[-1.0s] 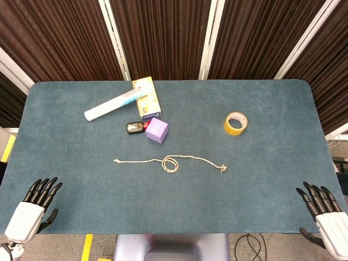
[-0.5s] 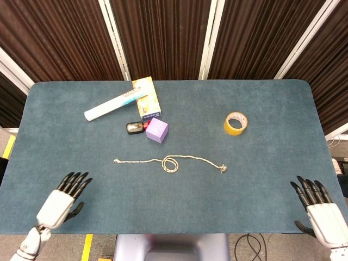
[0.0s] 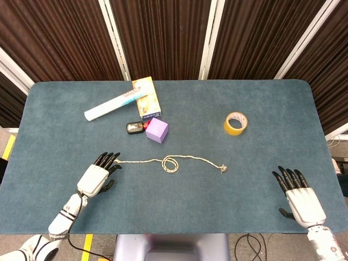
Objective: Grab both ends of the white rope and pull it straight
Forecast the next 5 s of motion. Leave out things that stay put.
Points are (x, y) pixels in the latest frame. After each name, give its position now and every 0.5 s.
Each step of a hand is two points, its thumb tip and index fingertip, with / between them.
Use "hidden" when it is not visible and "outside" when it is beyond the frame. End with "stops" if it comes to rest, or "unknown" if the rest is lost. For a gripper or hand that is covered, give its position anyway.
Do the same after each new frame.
left robot hand: (113, 181)/(121, 167) (116, 171)/(121, 161) (117, 166)/(121, 160) (118, 165)/(120, 161) (118, 166)/(120, 163) (115, 167)/(118, 164) (111, 167)/(114, 164) (110, 166)/(113, 163) (110, 166)/(113, 162) (108, 165)/(111, 162) (104, 164)/(107, 161)
right robot hand: (279, 209)/(272, 172) (278, 209)/(271, 172) (280, 208)/(273, 172) (280, 208)/(274, 172) (273, 205)/(266, 170) (254, 191)/(248, 164) (234, 176)/(231, 164) (225, 172)/(223, 166) (222, 172)/(221, 167) (223, 172)/(221, 168) (237, 168)/(235, 164)

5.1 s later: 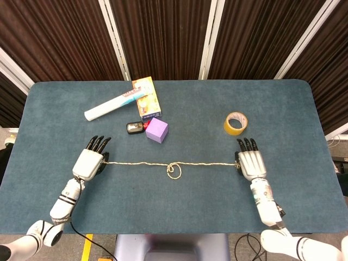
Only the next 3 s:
white rope: (171, 166) (174, 170) (178, 169) (181, 170) (184, 172) (186, 170) (186, 170)
left robot hand: (103, 164)/(107, 161) (89, 166)/(92, 163) (81, 168)/(84, 165) (80, 171)/(83, 167) (82, 173)/(85, 170) (84, 174)/(90, 161) (78, 174)/(84, 152)
right robot hand: (239, 167)/(237, 163) (261, 166)/(260, 162) (276, 168)/(274, 164) (283, 169)/(282, 165) (286, 172)/(285, 167) (289, 174)/(286, 163) (290, 179)/(289, 152)

